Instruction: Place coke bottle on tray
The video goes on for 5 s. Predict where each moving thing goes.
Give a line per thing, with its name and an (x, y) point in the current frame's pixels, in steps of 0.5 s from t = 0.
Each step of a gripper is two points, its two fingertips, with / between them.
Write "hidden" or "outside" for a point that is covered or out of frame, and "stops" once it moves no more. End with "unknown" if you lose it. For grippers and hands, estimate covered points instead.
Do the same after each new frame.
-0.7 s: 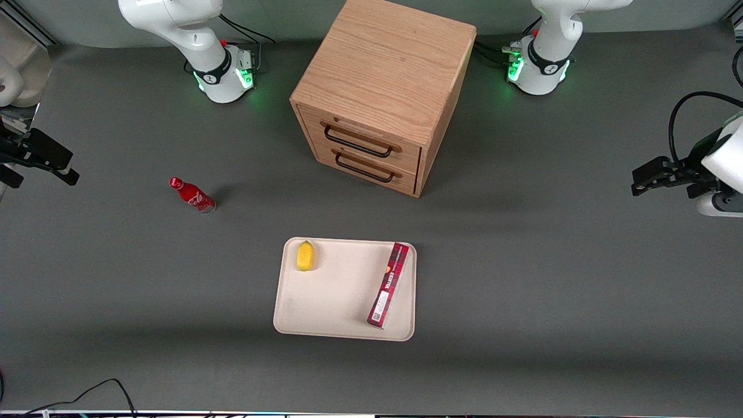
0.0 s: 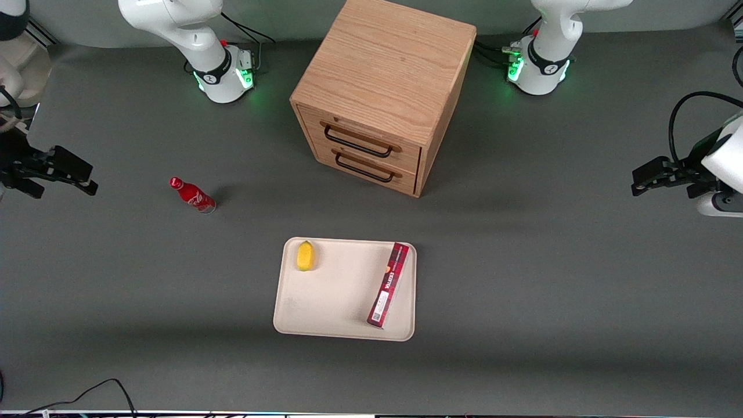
red coke bottle: (195, 197) (195, 197) (195, 197) (195, 197) (195, 197) (198, 197) (231, 240) (266, 280) (289, 300) stops
gripper: (45, 194)/(94, 191) (101, 214)/(143, 212) (144, 217)/(179, 216) (155, 198)/(185, 194) (171, 194)/(190, 192) (180, 193)/(190, 191) (197, 224)/(210, 222) (256, 281)/(268, 280) (275, 296)/(287, 296) (252, 299)/(286, 299) (138, 244)/(185, 245)

